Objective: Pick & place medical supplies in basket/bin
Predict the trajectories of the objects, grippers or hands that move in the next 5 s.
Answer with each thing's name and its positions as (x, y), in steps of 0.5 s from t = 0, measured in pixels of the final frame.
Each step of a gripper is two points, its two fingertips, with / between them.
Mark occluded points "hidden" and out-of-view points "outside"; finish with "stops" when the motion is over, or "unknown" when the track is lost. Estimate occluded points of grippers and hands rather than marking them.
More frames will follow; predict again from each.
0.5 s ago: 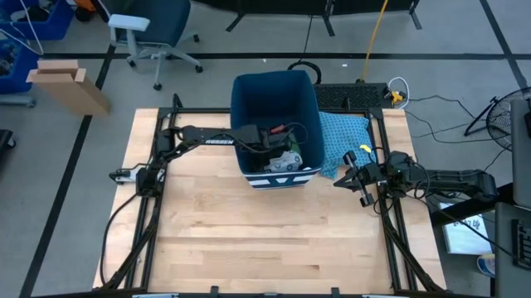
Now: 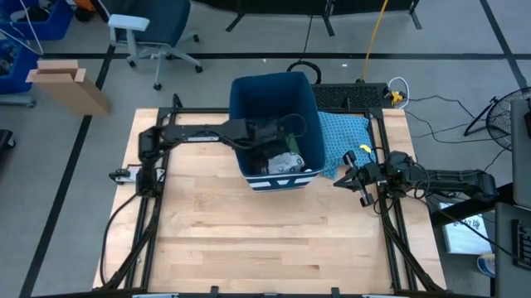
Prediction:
robot's left gripper: (261, 152)/(262, 163) (247, 141)/(248, 149) (218, 171)/(219, 171) (225, 158)/(225, 158) (231, 150)/(231, 150) (228, 157)/(228, 157) (218, 158)/(218, 158) (211, 169)/(211, 169) (212, 175)/(212, 175) stops
robot's right gripper: (334, 185)/(334, 185) (334, 185)/(334, 185) (331, 178)/(331, 178) (322, 166)/(322, 166) (309, 170)/(309, 170) (312, 171)/(312, 171) (325, 174)/(325, 174) (330, 174)/(330, 174) stops

